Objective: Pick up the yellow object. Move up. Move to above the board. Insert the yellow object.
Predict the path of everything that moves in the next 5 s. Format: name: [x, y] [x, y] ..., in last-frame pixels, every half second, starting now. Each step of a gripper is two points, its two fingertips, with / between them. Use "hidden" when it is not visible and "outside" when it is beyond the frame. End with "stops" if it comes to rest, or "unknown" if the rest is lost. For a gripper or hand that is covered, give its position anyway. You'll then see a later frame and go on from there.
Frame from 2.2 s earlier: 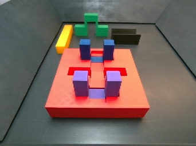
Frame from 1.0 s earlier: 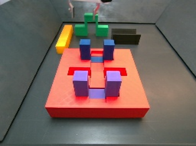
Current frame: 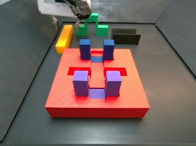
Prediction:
yellow bar: [65, 39] [65, 39] [65, 39] [65, 39] [64, 39] [61, 38] [61, 38] [60, 40] [55, 20] [50, 0] hidden
gripper: [76, 31]/[58, 30] [73, 33]/[55, 32] [74, 36]/[56, 35] [74, 39]/[57, 38] [69, 40]/[58, 39] [67, 39]/[59, 39] [68, 39]/[60, 39] [66, 41]/[59, 40] [64, 31]/[56, 30] outside outside

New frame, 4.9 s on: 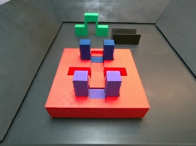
yellow bar: hidden hidden hidden hidden [89, 10] [94, 34] [100, 50] [101, 55] [102, 61] [101, 61] [100, 61]
gripper: outside outside outside outside [100, 7]/[81, 7] [101, 34]/[85, 34] [105, 48]/[89, 48] [103, 54]/[88, 54] [107, 55]/[93, 55] [106, 56]/[92, 55] [105, 55]/[91, 55]

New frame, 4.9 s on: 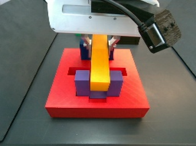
yellow bar: [100, 61] [100, 62] [98, 64] [99, 67] [100, 70] [99, 71] [99, 72] [99, 73] [99, 73] [100, 75] [100, 75]
gripper: [106, 55]/[91, 55] [105, 56]/[91, 55] [103, 58]/[89, 57] [107, 63]/[93, 62] [105, 65]/[92, 63] [104, 69]/[91, 66] [104, 70]/[91, 67] [103, 70]/[90, 68] [103, 70]/[90, 68] [104, 72]/[91, 71] [104, 71]/[91, 70]

